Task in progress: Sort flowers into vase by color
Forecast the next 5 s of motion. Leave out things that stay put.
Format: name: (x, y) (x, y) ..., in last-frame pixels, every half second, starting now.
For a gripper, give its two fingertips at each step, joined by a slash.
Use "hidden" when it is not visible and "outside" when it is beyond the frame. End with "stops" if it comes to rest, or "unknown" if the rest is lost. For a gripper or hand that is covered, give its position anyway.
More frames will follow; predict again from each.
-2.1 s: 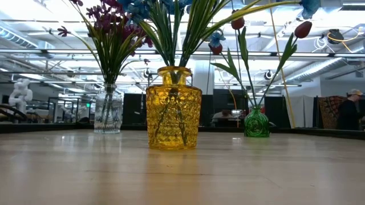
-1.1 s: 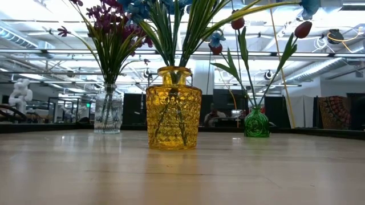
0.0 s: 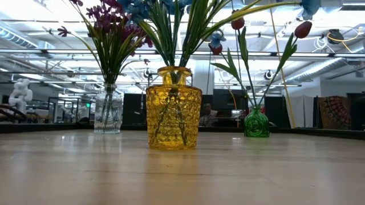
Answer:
robot's left gripper: outside outside outside outside outside outside (153, 8)/outside (89, 18)/(77, 5) outside outside (81, 9)/(81, 9)

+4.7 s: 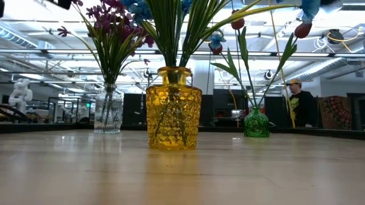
robot's left gripper: outside (79, 22)/(79, 22) (79, 43)/(79, 43) (75, 43)/(74, 43) (71, 33)/(71, 33) (74, 36)/(74, 36) (71, 31)/(71, 31) (75, 30)/(75, 30) (80, 39)/(80, 39) (85, 45)/(85, 44) (82, 38)/(82, 38)
robot's right gripper: outside (338, 8)/(338, 8) (336, 34)/(336, 34) (338, 37)/(338, 37) (338, 37)/(338, 37) (342, 36)/(342, 36) (343, 18)/(343, 18) (325, 31)/(325, 31) (310, 39)/(310, 39) (307, 40)/(307, 40) (302, 44)/(302, 44)

